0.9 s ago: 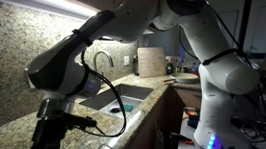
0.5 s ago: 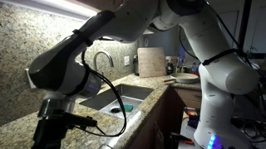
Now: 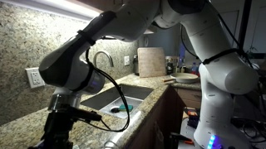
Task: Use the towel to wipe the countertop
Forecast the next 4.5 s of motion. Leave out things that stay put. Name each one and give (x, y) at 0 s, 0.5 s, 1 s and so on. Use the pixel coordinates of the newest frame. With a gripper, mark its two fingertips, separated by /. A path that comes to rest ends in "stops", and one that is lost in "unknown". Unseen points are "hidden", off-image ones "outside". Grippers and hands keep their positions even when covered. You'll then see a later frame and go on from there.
green and white towel: hidden (86, 145) (101, 137) (116, 128) (120, 125) (119, 125) (115, 126) (112, 130) stops
gripper: outside outside (90, 145)/(90, 145) (110, 132)/(109, 132) (114, 129)/(114, 129) (110, 128)/(110, 128) (106, 128)/(106, 128) (108, 127)/(102, 129) (108, 115)/(96, 120) (109, 106)/(95, 111)

